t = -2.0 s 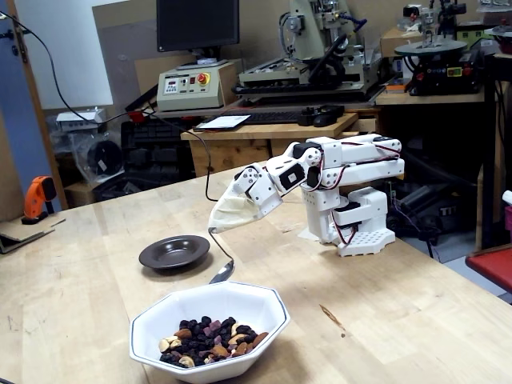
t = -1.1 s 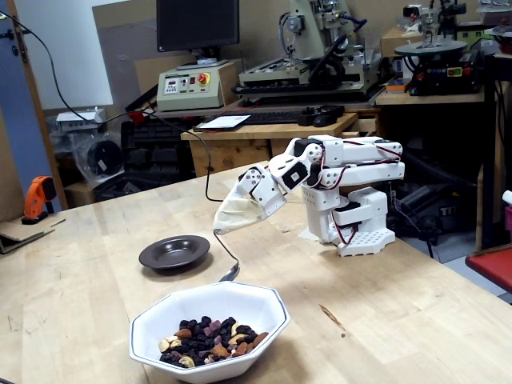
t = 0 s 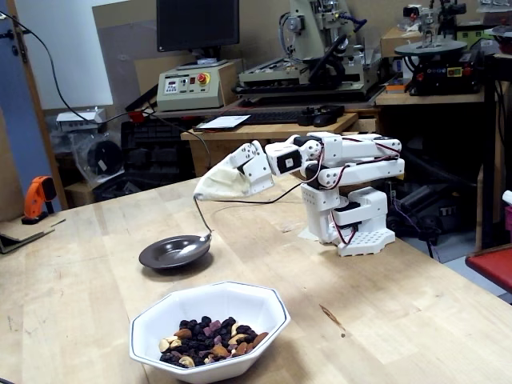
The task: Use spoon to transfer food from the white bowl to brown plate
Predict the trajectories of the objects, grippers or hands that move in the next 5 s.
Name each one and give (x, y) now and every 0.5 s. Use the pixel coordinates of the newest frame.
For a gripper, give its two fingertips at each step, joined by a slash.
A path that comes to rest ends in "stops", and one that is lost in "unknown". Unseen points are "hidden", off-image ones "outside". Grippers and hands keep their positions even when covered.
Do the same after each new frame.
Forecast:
bent metal spoon: (199, 234) (195, 181) (229, 174) (254, 209) (253, 233) (250, 244) (254, 263) (252, 281) (241, 296) (233, 307) (229, 315)
white taped gripper: (194, 194)/(198, 198) (197, 138)/(200, 144) (226, 129)/(230, 134) (242, 165)/(247, 168) (236, 189)/(241, 192) (230, 201)/(236, 204) (232, 224)/(238, 227) (227, 244)/(233, 246) (216, 257)/(221, 260) (212, 267)/(217, 270) (214, 271)/(220, 274)

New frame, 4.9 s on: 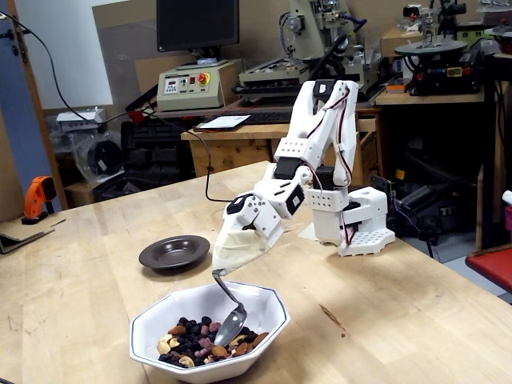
bent metal spoon: (230, 314) (229, 316) (226, 319) (221, 324) (217, 328) (216, 327) (208, 317) (201, 307) (193, 297) (159, 261) (125, 225)
portion of dried fruit: (202, 342) (202, 342) (201, 343) (200, 343) (199, 343) (198, 343) (192, 335) (185, 327) (178, 318) (143, 277) (107, 236)
white taped gripper: (214, 270)/(220, 274) (214, 271)/(219, 275) (211, 274)/(217, 277) (205, 280)/(210, 283) (202, 284)/(208, 287) (202, 283)/(207, 286) (196, 271)/(202, 275) (191, 259)/(197, 263) (186, 247)/(191, 251) (158, 215)/(163, 220) (131, 183)/(134, 188)

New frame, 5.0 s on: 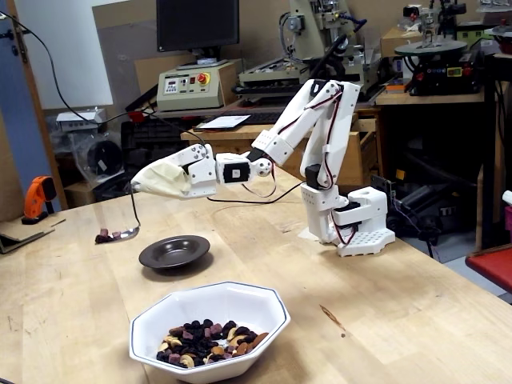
bent metal spoon: (125, 225) (120, 209) (132, 205) (147, 201) (157, 206) (170, 222) (170, 222) (167, 223) stops
portion of dried fruit: (107, 236) (104, 218) (118, 214) (135, 210) (146, 218) (166, 246) (170, 249) (170, 250) (170, 250) (171, 250) (173, 253)
white taped gripper: (131, 183)/(134, 188) (128, 170)/(130, 175) (135, 166)/(138, 172) (148, 162)/(150, 167) (154, 168)/(156, 173) (163, 186)/(166, 191) stops

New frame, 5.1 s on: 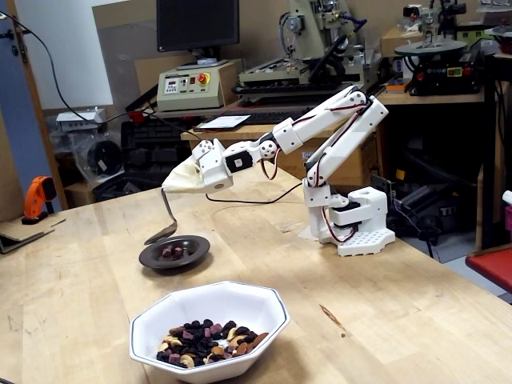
bent metal spoon: (165, 224) (166, 219) (171, 209) (222, 249) (231, 249) (224, 234) stops
white taped gripper: (162, 186)/(165, 190) (162, 181)/(165, 186) (169, 170)/(172, 175) (206, 210)/(210, 215) (215, 209)/(219, 214) (210, 194)/(214, 198) stops

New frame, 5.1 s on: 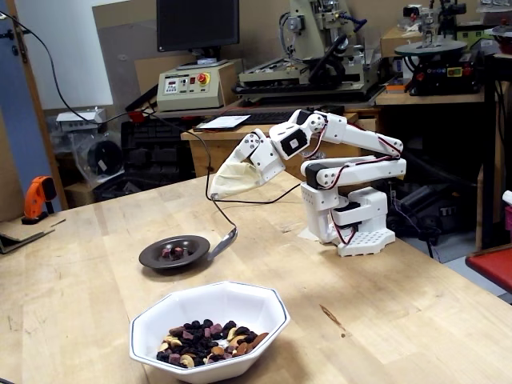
bent metal spoon: (224, 234) (224, 234) (224, 234) (224, 234) (224, 234) (224, 234) (231, 248) stops
white taped gripper: (210, 194)/(214, 198) (210, 194)/(214, 198) (210, 194)/(214, 198) (210, 194)/(214, 198) (210, 194)/(214, 198) (210, 194)/(214, 198) (214, 208)/(218, 213) stops

